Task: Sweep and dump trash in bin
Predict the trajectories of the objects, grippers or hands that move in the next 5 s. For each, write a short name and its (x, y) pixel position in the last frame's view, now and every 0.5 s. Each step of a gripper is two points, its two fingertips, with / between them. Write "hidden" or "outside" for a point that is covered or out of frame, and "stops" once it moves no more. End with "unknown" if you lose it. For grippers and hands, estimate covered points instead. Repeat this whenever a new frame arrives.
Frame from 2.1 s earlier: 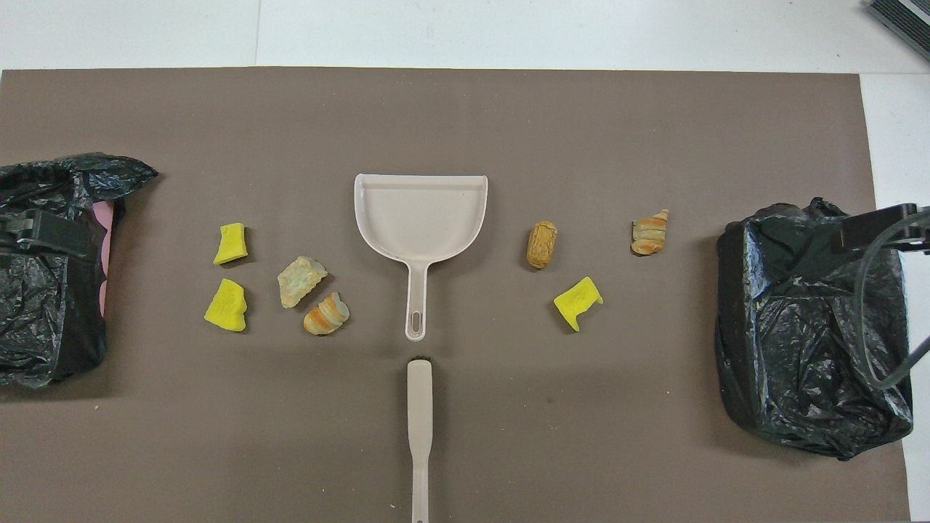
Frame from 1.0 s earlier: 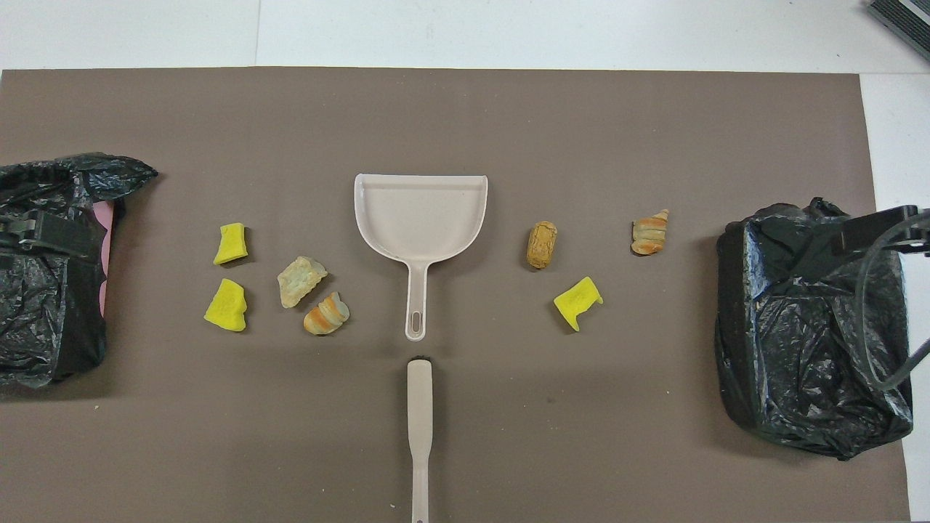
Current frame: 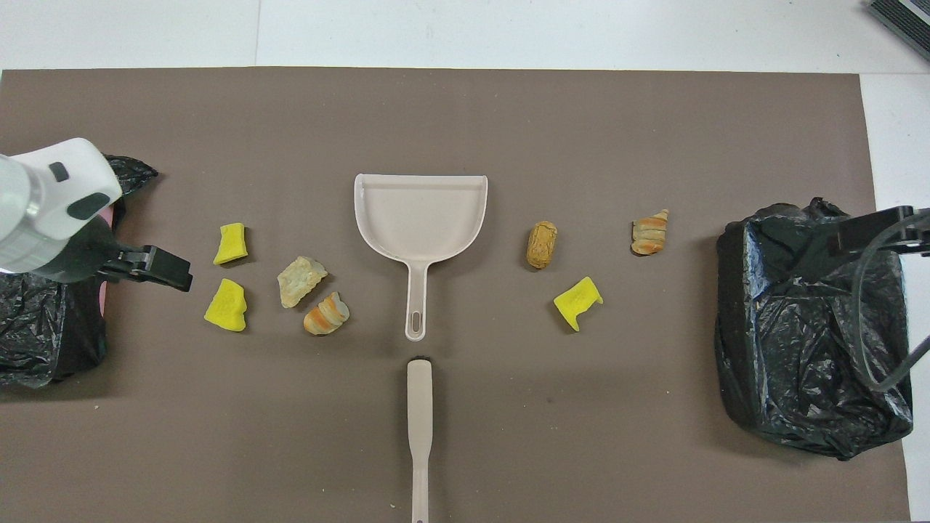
beige dustpan: (420, 232) (420, 232) (420, 232) (420, 232) (420, 232) (420, 232) (420, 232) (420, 232) (420, 232) (405, 232) (396, 230)
beige hand brush: (420, 440) (420, 440) (420, 440) (420, 440) (420, 440) (420, 440) (369, 411) (337, 403) (282, 389) (246, 380) (213, 357)
robot's left gripper: (269, 314)/(210, 298) (355, 373)/(305, 349) (432, 435)/(378, 423) (437, 472)/(383, 463) (437, 482)/(394, 479) (418, 471)/(403, 471) (377, 441)/(362, 440) (331, 439)/(316, 435) (274, 426)/(260, 419) (219, 416)/(206, 407) (171, 371)/(156, 366)
robot's right gripper: (921, 244)/(835, 245) (920, 244)/(834, 245) (922, 249)/(836, 249) (861, 243)/(780, 247) (686, 242)/(613, 249) (486, 270)/(425, 283) (440, 294)/(385, 311) (440, 310)/(387, 326) (435, 311)/(397, 322) (428, 312)/(408, 318) (445, 292)/(426, 299)

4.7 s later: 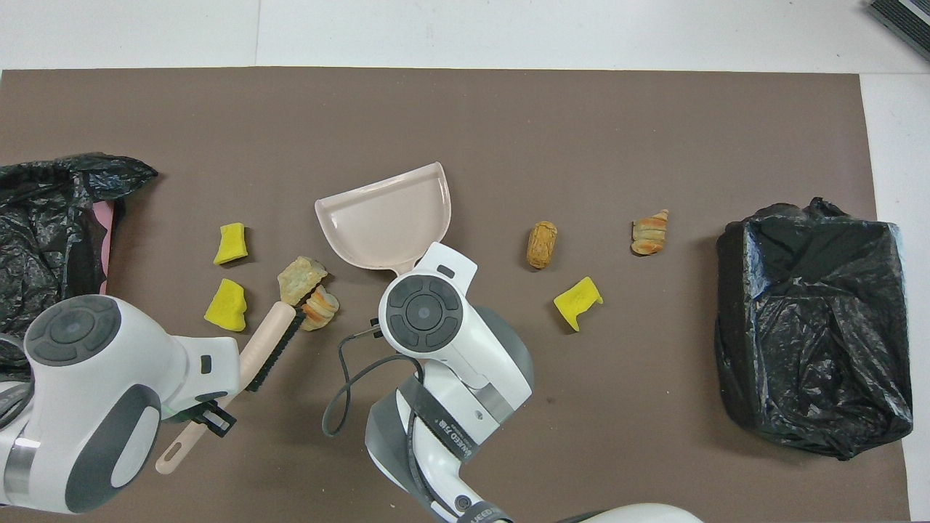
beige dustpan: (392, 232) (401, 228) (439, 224) (426, 249) (413, 259) (409, 253) (416, 263) (424, 267) (424, 266) (426, 267) (431, 275)
beige hand brush: (235, 378) (194, 339) (162, 305) (185, 308) (213, 314) (225, 316) (230, 317) (230, 317) (233, 318) (242, 319) (273, 325)
small yellow sponge piece: (231, 244) (231, 244) (231, 244) (233, 244) (245, 245) (254, 245) (259, 244) (259, 244) (262, 245) (268, 246) (287, 248)
wide yellow sponge piece: (227, 305) (227, 305) (227, 305) (236, 306) (253, 308) (263, 309) (267, 309) (268, 310) (269, 310) (276, 312) (302, 315)
orange striped bread piece: (318, 308) (317, 308) (317, 308) (317, 308) (317, 308) (317, 308) (317, 309) (317, 309) (317, 309) (320, 309) (338, 306)
robot's left gripper: (198, 400)/(185, 392) (155, 357)/(139, 354) (165, 335)/(150, 335) (198, 345)/(184, 346) (231, 349)/(216, 351) (230, 350)/(215, 351) (236, 349)/(221, 351) (236, 349)/(221, 351) (237, 350)/(222, 351) (247, 352)/(232, 353) (283, 355)/(268, 358)
robot's right gripper: (430, 309)/(410, 315) (488, 273)/(470, 284) (515, 277)/(503, 293) (510, 287)/(504, 306) (504, 281)/(497, 300) (495, 275)/(488, 293) (513, 271)/(509, 290) (512, 266)/(504, 300) (505, 275)/(500, 292) (506, 273)/(503, 290) (508, 269)/(507, 288)

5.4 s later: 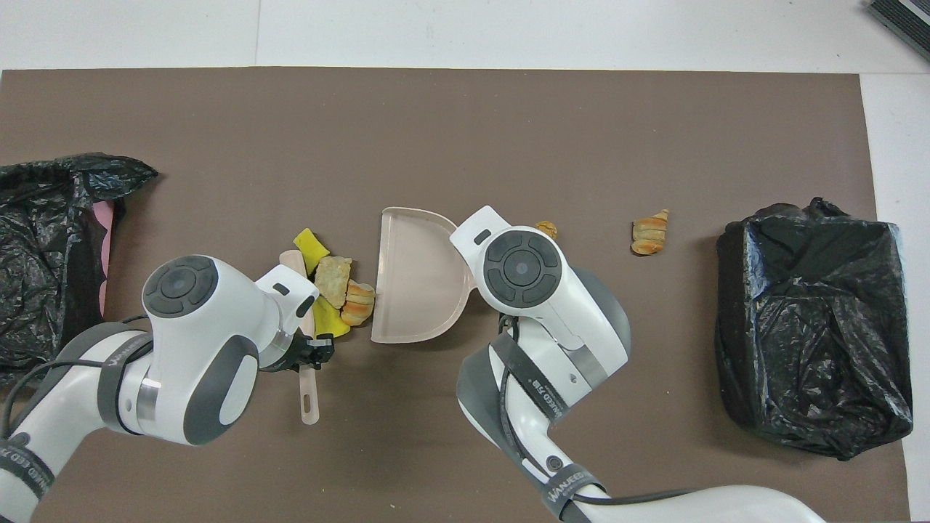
beige dustpan: (430, 276) (430, 276) (432, 275) (436, 271) (448, 259) (528, 242) (661, 256) (749, 278) (823, 312) (894, 349) (885, 345)
beige hand brush: (301, 330) (322, 331) (362, 327) (344, 308) (326, 312) (346, 351) (385, 403) (404, 426) stops
small yellow sponge piece: (310, 250) (331, 251) (383, 248) (396, 236) (410, 223) (485, 205) (612, 219) (697, 241) (770, 273) (835, 311) (808, 312)
wide yellow sponge piece: (328, 317) (351, 319) (403, 316) (399, 311) (406, 302) (484, 288) (616, 304) (705, 326) (789, 360) (878, 396) (881, 388)
pale bread chunk: (333, 280) (355, 282) (410, 281) (417, 271) (432, 260) (509, 245) (638, 260) (723, 282) (800, 313) (870, 348) (828, 354)
orange striped bread piece: (357, 302) (381, 298) (447, 285) (452, 278) (464, 267) (542, 252) (673, 267) (758, 289) (835, 316) (908, 344) (869, 339)
robot's left gripper: (312, 359)/(297, 362) (384, 366)/(370, 368) (399, 350)/(385, 351) (338, 336)/(324, 338) (339, 348)/(324, 350) (359, 389)/(344, 391) (408, 445)/(393, 447) (421, 445)/(389, 452) (377, 350)/(323, 362) (306, 284)/(252, 291) (221, 255)/(160, 259)
robot's right gripper: (509, 269)/(508, 287) (509, 270)/(508, 288) (511, 269)/(510, 287) (515, 265)/(514, 284) (538, 247)/(537, 266) (631, 231)/(629, 252) (783, 259)/(781, 280) outside outside outside outside

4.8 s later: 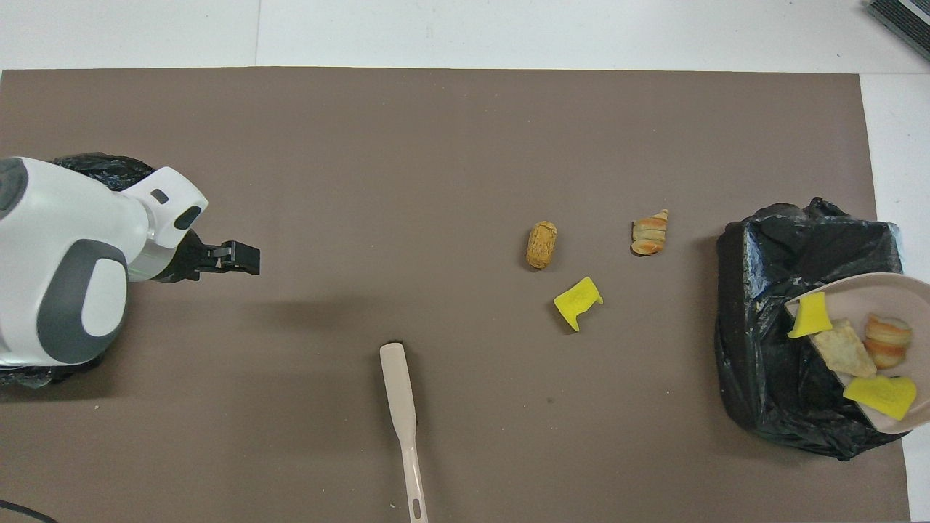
beige dustpan: (883, 350) (889, 335) (893, 338) (897, 335) (889, 311) (744, 243) (650, 191) (525, 164) (427, 178) (395, 197) (395, 199)
small yellow sponge piece: (811, 315) (804, 306) (789, 308) (792, 305) (806, 298) (806, 298) hidden (806, 298) stops
wide yellow sponge piece: (881, 395) (881, 376) (849, 379) (840, 378) (831, 373) stops
pale bread chunk: (843, 350) (802, 362) (785, 366) (785, 366) (785, 366) (785, 366) hidden (785, 366) stops
orange striped bread piece: (886, 338) (838, 340) (811, 341) (810, 340) (808, 334) (808, 334) hidden (808, 334) stops
robot's left gripper: (251, 264)/(195, 270) (183, 242)/(112, 244) (154, 249)/(76, 250) (142, 262)/(62, 263) (139, 263)/(58, 263) (139, 263)/(59, 263) (140, 265)/(59, 265) (141, 266)/(60, 266) (142, 268)/(63, 268) (154, 267)/(77, 267) (172, 259)/(99, 259)
robot's right gripper: outside outside outside outside outside (858, 273)/(845, 296) (654, 237)/(633, 246) (495, 231)/(475, 231) (420, 245)/(402, 245) (404, 262)/(386, 262) (432, 245)/(379, 245)

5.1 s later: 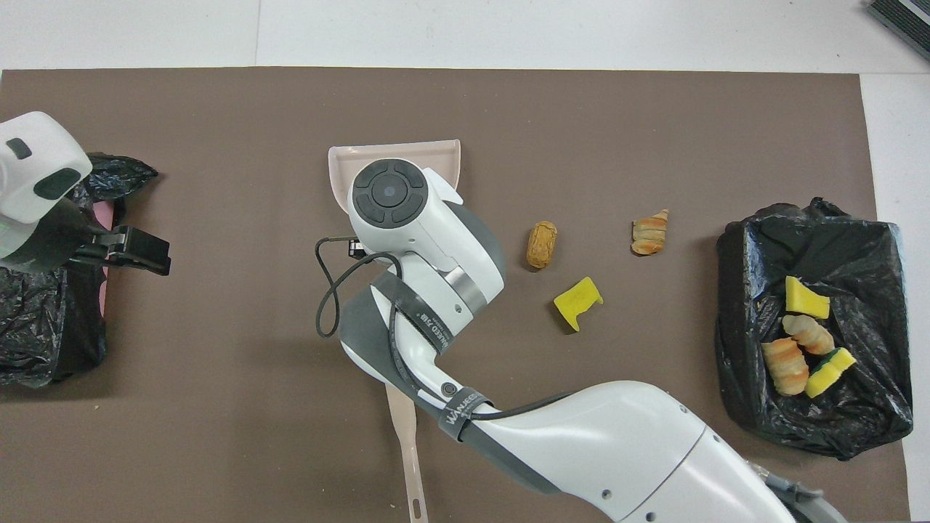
beige dustpan: (395, 199) (395, 199) (395, 199) (395, 199) (395, 199) (396, 199) (397, 198) (337, 160) (329, 147) (332, 145) (334, 164)
beige hand brush: (403, 426) (403, 426) (403, 426) (403, 426) (403, 426) (403, 426) (403, 426) (398, 427) (422, 427) (517, 387) (606, 326)
robot's left gripper: (174, 258)/(102, 258) (214, 247)/(148, 246) (325, 245)/(265, 246) (391, 254)/(335, 254) (429, 258)/(376, 258) (413, 253)/(389, 254) (386, 243)/(368, 244) (328, 216)/(309, 215) (289, 208)/(272, 200) (286, 203)/(270, 193) (266, 209)/(256, 193)
robot's right gripper: (434, 246)/(378, 245) (465, 331)/(395, 334) (484, 430)/(418, 439) (484, 452)/(426, 468) (446, 467)/(398, 482) (438, 475)/(394, 490) (434, 477)/(402, 489) (422, 482)/(406, 487) (436, 481)/(420, 485) (534, 455)/(516, 456) (627, 375)/(609, 374)

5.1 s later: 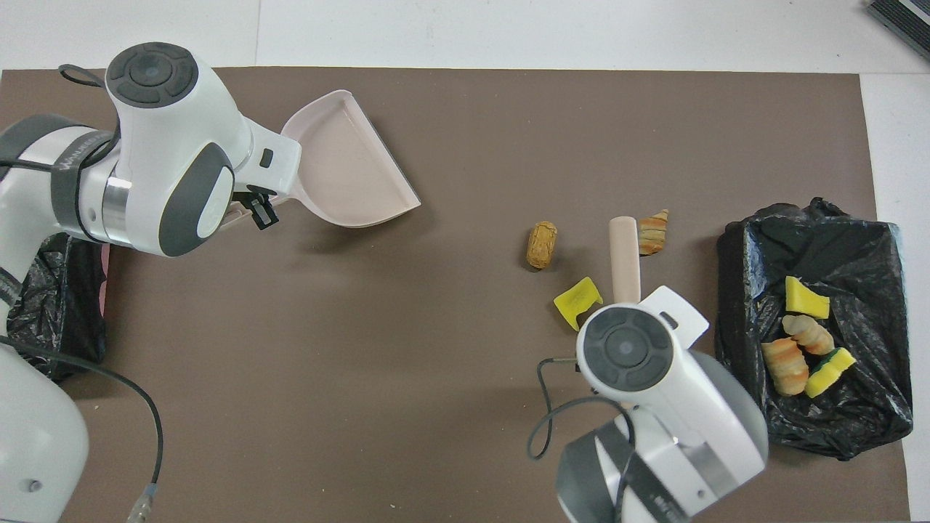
beige dustpan: (334, 170) (347, 214) (364, 246) (398, 295) (409, 309) (411, 307) (410, 307) (409, 304) (405, 293) (387, 277) (355, 257)
beige hand brush: (628, 309) (679, 279) (664, 281) (594, 299) (476, 328) (470, 323) (496, 273) (497, 252) (460, 306) (489, 313) (496, 356)
golden brown oval pastry: (541, 244) (541, 244) (541, 244) (519, 241) (463, 236) (469, 240) (464, 236) (443, 244) (395, 266) (369, 249) (337, 228)
striped croissant piece: (650, 232) (650, 232) (634, 236) (562, 257) (431, 297) (430, 295) (422, 293) (413, 292) (407, 291) (389, 275) (357, 257)
notched yellow sponge piece: (577, 302) (577, 302) (577, 302) (535, 315) (423, 348) (426, 346) (424, 344) (422, 341) (418, 332) (397, 316) (362, 298)
robot's left gripper: (265, 212)/(257, 195) (275, 258)/(273, 241) (309, 296)/(309, 278) (331, 333)/(327, 315) (339, 339)/(334, 321) (342, 334)/(337, 317) (331, 339)/(325, 322) (336, 341)/(329, 324) (335, 327)/(329, 310) (315, 311)/(309, 294) (235, 273)/(231, 254)
robot's right gripper: (650, 353)/(632, 353) (689, 330)/(672, 329) (661, 332)/(645, 331) (557, 366)/(542, 369) (488, 384)/(473, 389) (540, 349)/(524, 356) (553, 277)/(540, 283) (511, 308)/(498, 316) (496, 353)/(482, 360) (526, 387)/(508, 392) (515, 459)/(497, 461)

